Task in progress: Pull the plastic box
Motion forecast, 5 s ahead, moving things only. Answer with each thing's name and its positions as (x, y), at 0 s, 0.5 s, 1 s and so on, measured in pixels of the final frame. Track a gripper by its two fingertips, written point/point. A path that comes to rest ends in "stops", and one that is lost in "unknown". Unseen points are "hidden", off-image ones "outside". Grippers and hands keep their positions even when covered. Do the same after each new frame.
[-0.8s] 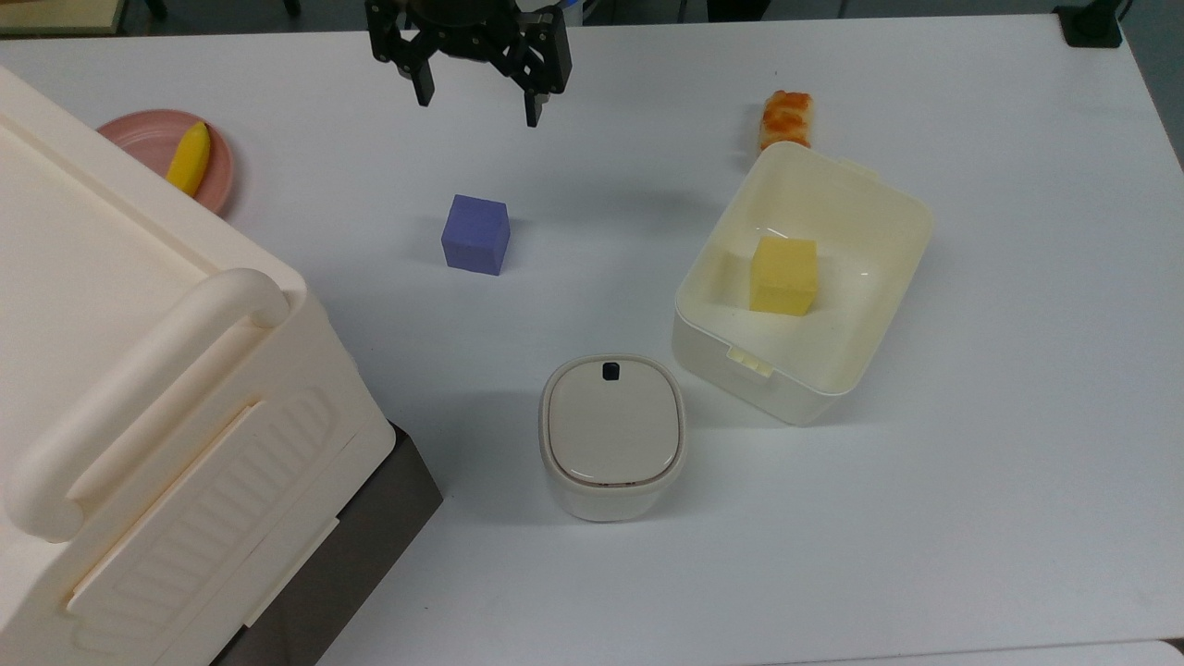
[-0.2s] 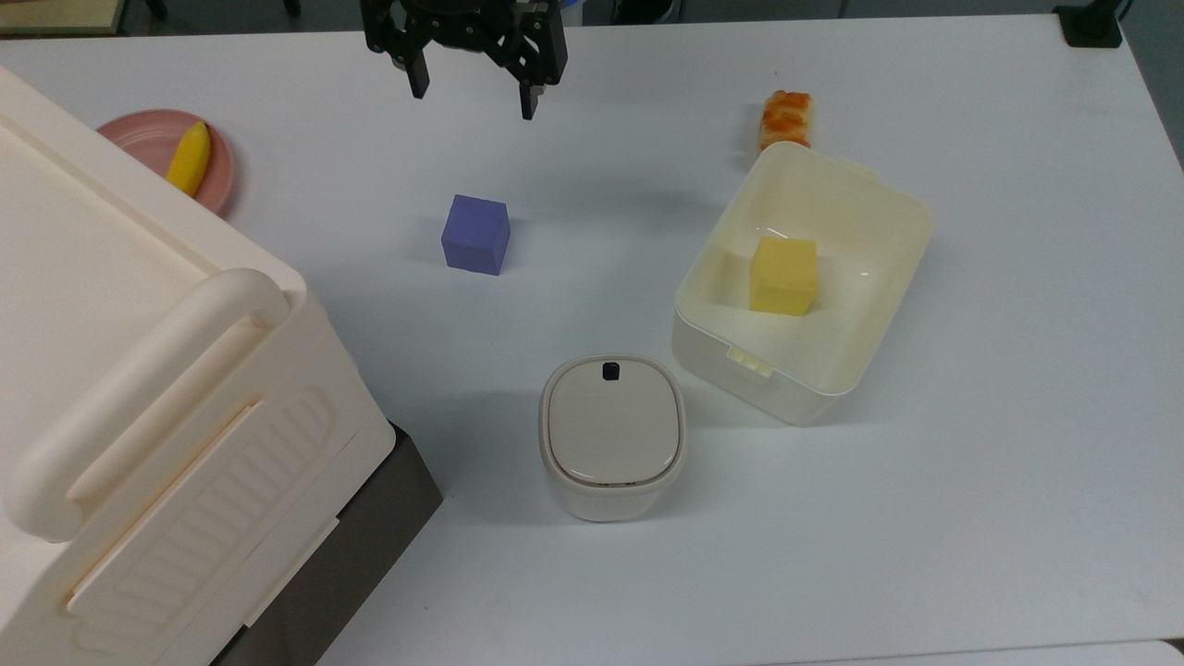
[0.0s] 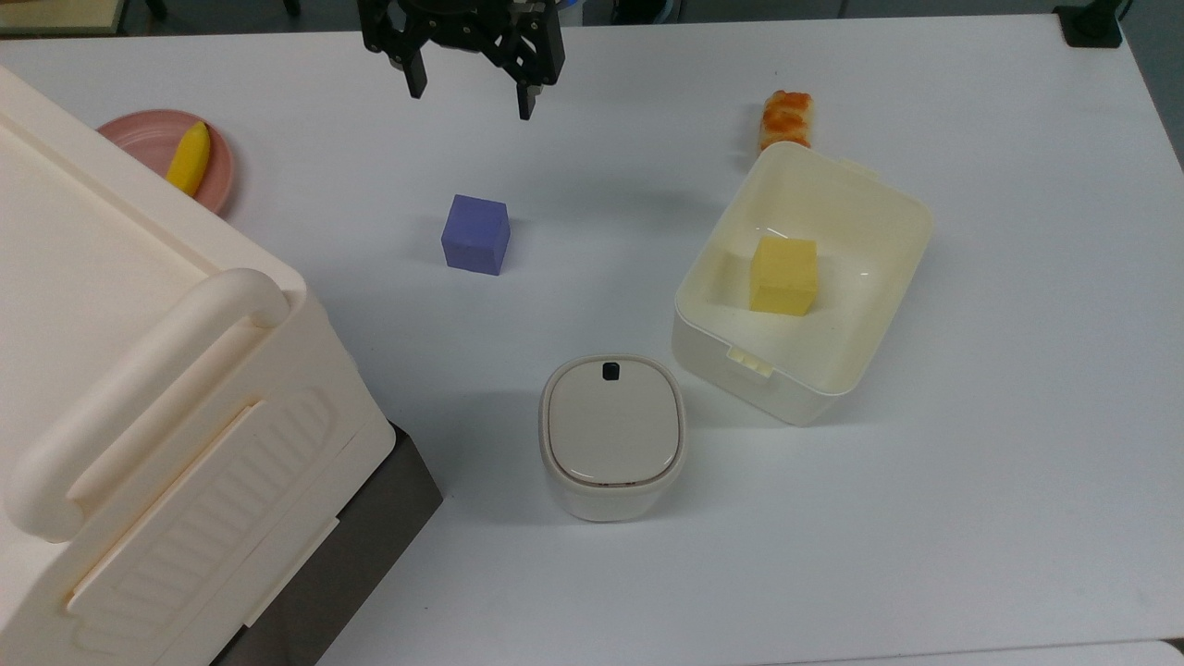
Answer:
translucent plastic box: (803, 281) (803, 281) (803, 281) (803, 281) (803, 281) (803, 281) (803, 281) (803, 281) (798, 279) (775, 270) (751, 262)
yellow cube: (784, 276) (784, 276) (784, 276) (784, 276) (784, 276) (784, 276) (784, 276) (784, 276) (781, 273) (761, 263) (739, 256)
gripper: (423, 94)/(522, 112) (423, 96)/(522, 114) (424, 102)/(523, 119) (428, 103)/(526, 119) (441, 126)/(538, 99) (578, 161)/(639, 103) (726, 266)/(759, 205) (729, 288)/(760, 228) (703, 291)/(734, 232) (672, 292)/(704, 234) (649, 291)/(683, 233)

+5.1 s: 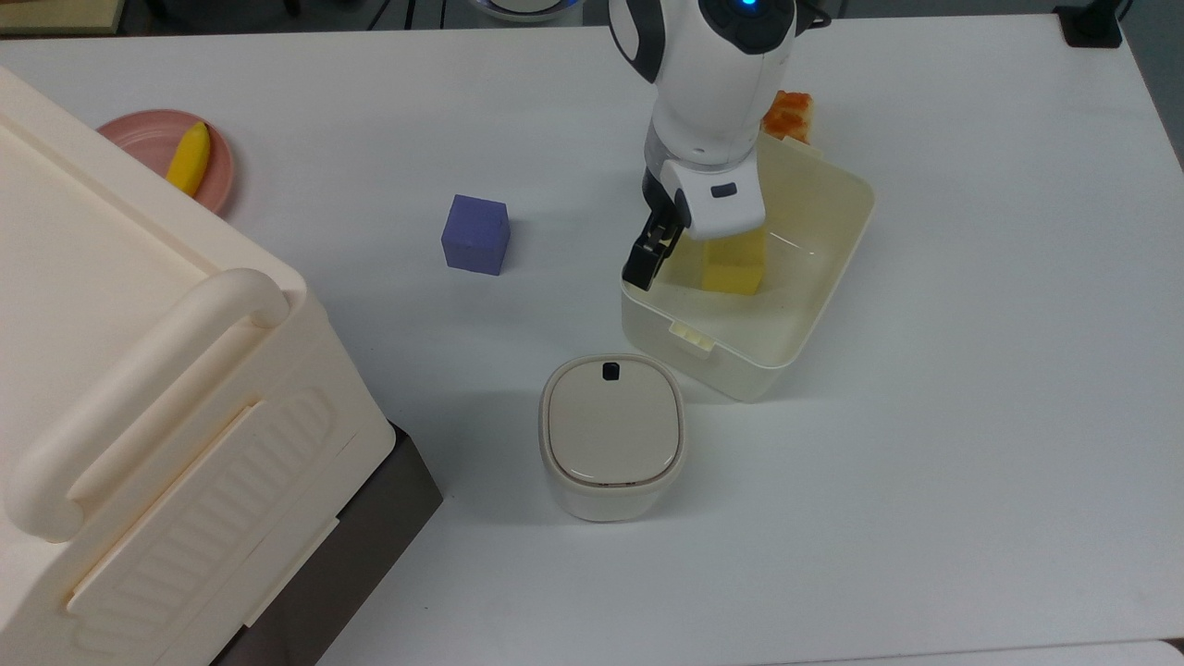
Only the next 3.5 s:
translucent plastic box: (746, 261) (726, 257) (715, 255) stops
yellow cube: (734, 255) (717, 250) (706, 248) stops
gripper: (642, 288)/(677, 229) (621, 278)/(658, 220) (605, 279)/(643, 220) (595, 257)/(648, 207) (624, 231)/(696, 193) (521, 182)/(619, 176) (378, 67)/(481, 80) (395, 70)/(497, 84)

